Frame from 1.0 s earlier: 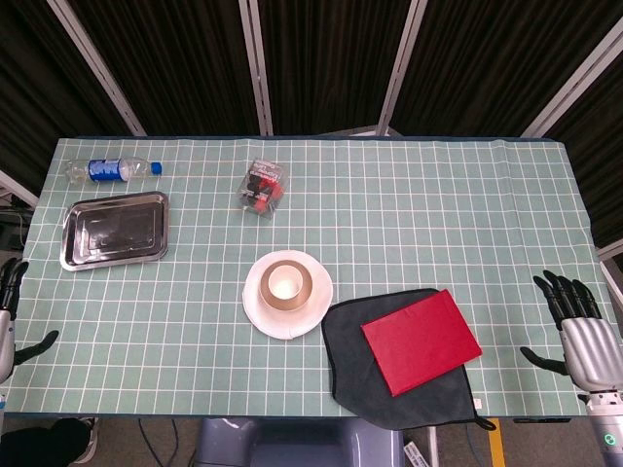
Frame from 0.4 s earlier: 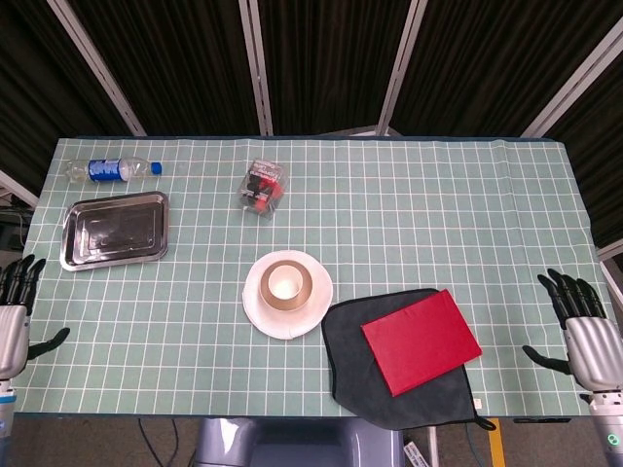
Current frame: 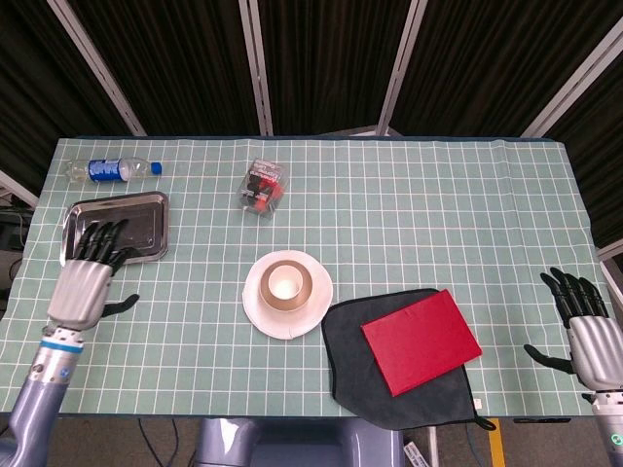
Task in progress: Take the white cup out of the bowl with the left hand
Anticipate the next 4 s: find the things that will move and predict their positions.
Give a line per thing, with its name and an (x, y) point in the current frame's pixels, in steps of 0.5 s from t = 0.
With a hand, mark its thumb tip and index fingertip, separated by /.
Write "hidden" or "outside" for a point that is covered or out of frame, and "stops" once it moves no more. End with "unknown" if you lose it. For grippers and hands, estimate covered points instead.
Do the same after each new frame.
white cup: (285, 283) (285, 283) (285, 283) (292, 277) (278, 266) (220, 266) (183, 288) (174, 286) (173, 284)
left hand: (137, 297)/(133, 251) (229, 289)/(238, 261) (262, 294)/(274, 270) (277, 293)/(283, 283) (264, 284)/(270, 273) (205, 288)/(210, 277) (171, 307)/(175, 298) (165, 307)/(173, 283) (143, 299)/(139, 257)
right hand: (526, 346)/(541, 274) (533, 342)/(555, 270) (541, 341)/(567, 267) (545, 340)/(572, 266) (546, 340)/(573, 265) (543, 339)/(569, 265) (539, 341)/(565, 267) (538, 341)/(562, 268) (534, 341)/(557, 269)

